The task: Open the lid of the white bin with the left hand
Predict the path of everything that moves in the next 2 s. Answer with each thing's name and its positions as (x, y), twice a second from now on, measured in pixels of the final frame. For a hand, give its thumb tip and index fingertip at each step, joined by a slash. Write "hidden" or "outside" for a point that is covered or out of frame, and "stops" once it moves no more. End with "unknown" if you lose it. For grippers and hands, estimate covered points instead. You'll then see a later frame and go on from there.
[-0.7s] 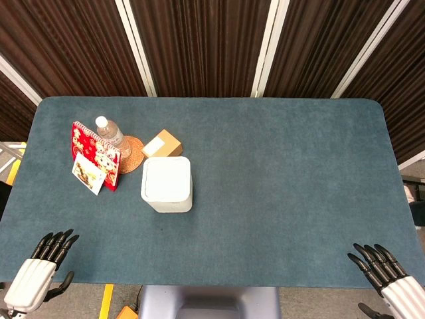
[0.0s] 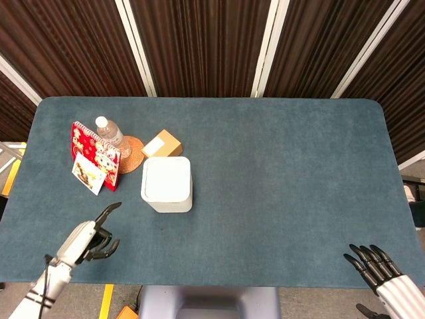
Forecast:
white bin lid: (167, 179) (167, 179) (167, 179) (168, 180) (164, 158)
left hand: (119, 240)/(121, 203) (149, 219)/(151, 185) (161, 224)/(163, 188) (163, 225)/(167, 189) (130, 241)/(141, 203)

